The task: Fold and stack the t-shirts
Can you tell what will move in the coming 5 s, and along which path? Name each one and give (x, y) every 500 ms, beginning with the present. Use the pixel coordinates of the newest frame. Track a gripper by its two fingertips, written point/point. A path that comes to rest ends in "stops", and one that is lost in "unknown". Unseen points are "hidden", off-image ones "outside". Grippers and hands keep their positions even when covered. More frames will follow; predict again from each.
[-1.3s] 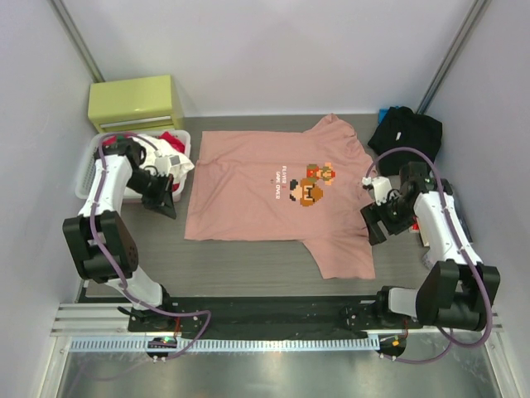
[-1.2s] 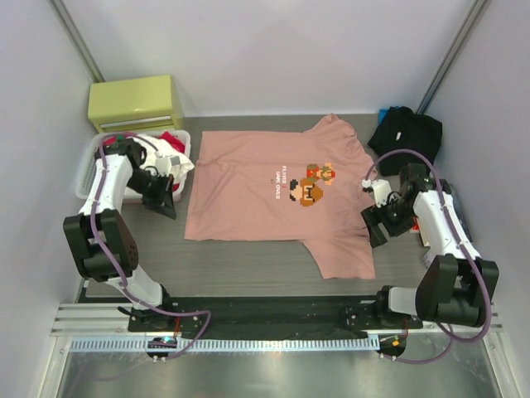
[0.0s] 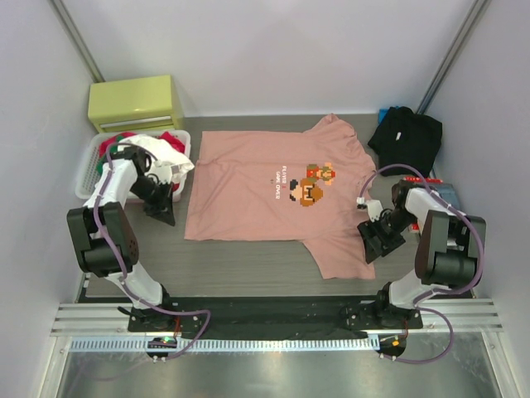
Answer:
robot's left gripper: (175, 224)/(175, 224) (179, 225)/(180, 225) (179, 222)/(179, 222) (176, 228)/(176, 228) (176, 232)/(176, 232) (176, 235)/(176, 235) (175, 233)/(175, 233) (185, 182)/(185, 182) (196, 154)/(196, 154) (209, 143)/(209, 143) (209, 155)/(209, 155)
robot's right gripper: (366, 261)/(380, 255) (359, 260)/(370, 256) (358, 261)/(358, 261) (358, 248)/(358, 248) (353, 229)/(354, 228) (348, 230)/(357, 227) (358, 236)/(370, 228) (369, 198)/(369, 198) (361, 174)/(361, 174) (341, 144)/(341, 144) (339, 151)/(339, 151)

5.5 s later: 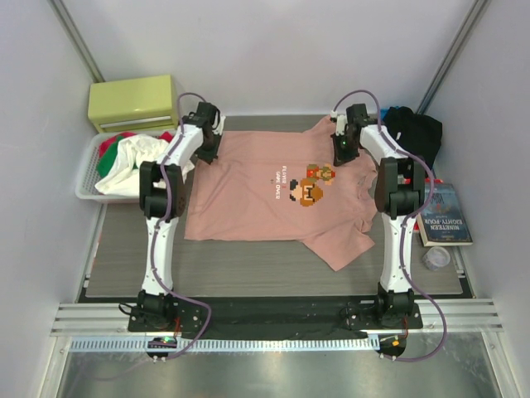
pink printed t-shirt: (285, 188) (285, 187) (284, 181) (283, 178) stops
robot's left gripper: (210, 163)/(210, 163) (211, 163)/(211, 163) (211, 156)/(211, 156) (208, 155)/(208, 155) (207, 152)/(207, 152) (191, 113)/(191, 113) (171, 174)/(171, 174) (174, 209)/(174, 209) (177, 218)/(177, 218) (182, 215)/(182, 215) (181, 216)/(181, 216)
robot's right gripper: (334, 165)/(334, 165) (332, 162)/(332, 162) (326, 151)/(326, 151) (325, 148)/(325, 148) (325, 148)/(325, 148) (331, 119)/(331, 119) (364, 174)/(364, 174) (396, 228)/(399, 227) (383, 239)/(398, 234) (377, 240)/(389, 236) (368, 244)/(378, 244)

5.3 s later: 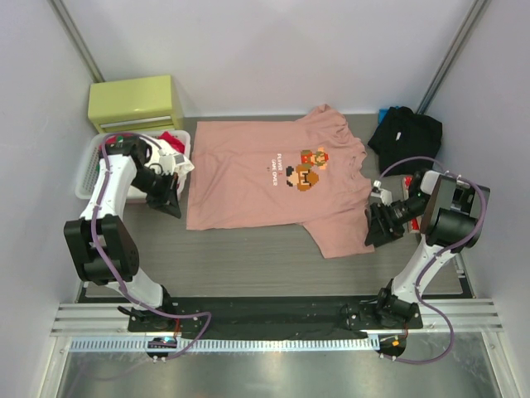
pink printed t-shirt: (282, 177) (282, 177) (282, 177) (280, 175) (279, 173) (277, 171) (276, 168) stops
robot's left gripper: (181, 216)/(181, 216) (180, 216)/(180, 216) (175, 222)/(175, 222) (178, 232)/(178, 232) (180, 230)/(180, 230) (180, 232)/(180, 232) (180, 236)/(180, 236) (181, 237)/(181, 237) stops
robot's right gripper: (365, 243)/(374, 245) (362, 251)/(362, 251) (365, 245)/(365, 245) (364, 231)/(364, 231) (356, 216)/(356, 216) (341, 190)/(341, 190) (344, 179)/(344, 179) (345, 165)/(345, 165) (348, 150)/(348, 150) (341, 162)/(350, 162) (342, 169)/(355, 169)

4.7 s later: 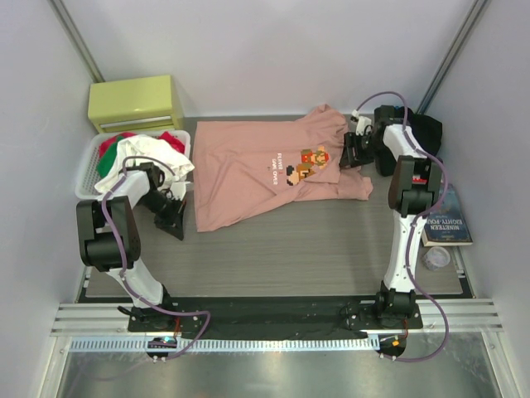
robot's left gripper: (183, 239)/(183, 239) (183, 238)/(183, 238) (183, 233)/(183, 233) (185, 238)/(185, 238) (186, 236)/(186, 236) (187, 237)/(187, 237) (187, 237)/(187, 237) (187, 237)/(187, 237) (193, 226)/(193, 226) (206, 221)/(208, 220) (172, 219)/(179, 219)
robot's right gripper: (339, 166)/(350, 166) (346, 167)/(360, 165) (335, 196)/(347, 195) (328, 182)/(339, 182) (332, 181)/(332, 181) (324, 163)/(324, 163) (316, 167)/(330, 165) (322, 152)/(342, 147) (351, 132)/(382, 131) (363, 168)/(396, 165) (360, 176)/(391, 173)

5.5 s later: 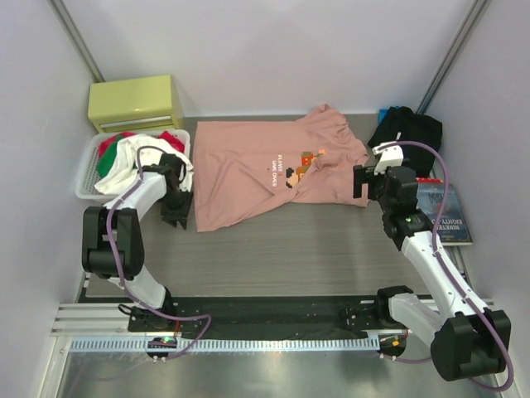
pink printed t-shirt: (275, 165) (275, 166) (275, 166) (275, 166) (275, 166) (275, 166) (275, 166) (276, 181) (276, 191) (276, 196) (276, 200)
robot's left gripper: (179, 227)/(186, 227) (209, 232)/(215, 230) (201, 225)/(208, 224) (199, 178)/(199, 178) (205, 174)/(205, 174) (216, 168)/(216, 168) (210, 174)/(211, 174) (210, 191)/(210, 191) (209, 213)/(210, 213) (210, 202)/(210, 202) (193, 164)/(193, 164)
robot's right gripper: (357, 179)/(388, 175) (355, 181)/(385, 177) (352, 185)/(381, 179) (362, 188)/(362, 188) (350, 183)/(350, 183) (332, 143)/(332, 143) (322, 166)/(322, 166) (324, 180)/(324, 180) (326, 212)/(326, 212) (326, 209)/(326, 209) (329, 210)/(329, 210)

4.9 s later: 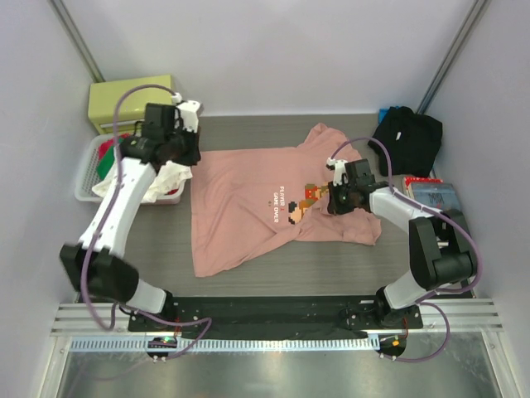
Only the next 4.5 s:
robot's left gripper: (201, 158)/(201, 158) (192, 203)/(192, 203) (185, 233)/(185, 233) (179, 242)/(179, 242) (181, 242)/(181, 242) (185, 247)/(185, 247) (187, 247)/(194, 247) (183, 252)/(192, 252) (188, 253)/(197, 253) (177, 251)/(186, 254)
robot's right gripper: (329, 211)/(329, 211) (331, 208)/(331, 208) (330, 211)/(330, 211) (329, 212)/(329, 212) (349, 191)/(349, 191) (362, 171)/(362, 171) (361, 184)/(361, 184) (360, 187)/(360, 187) stops

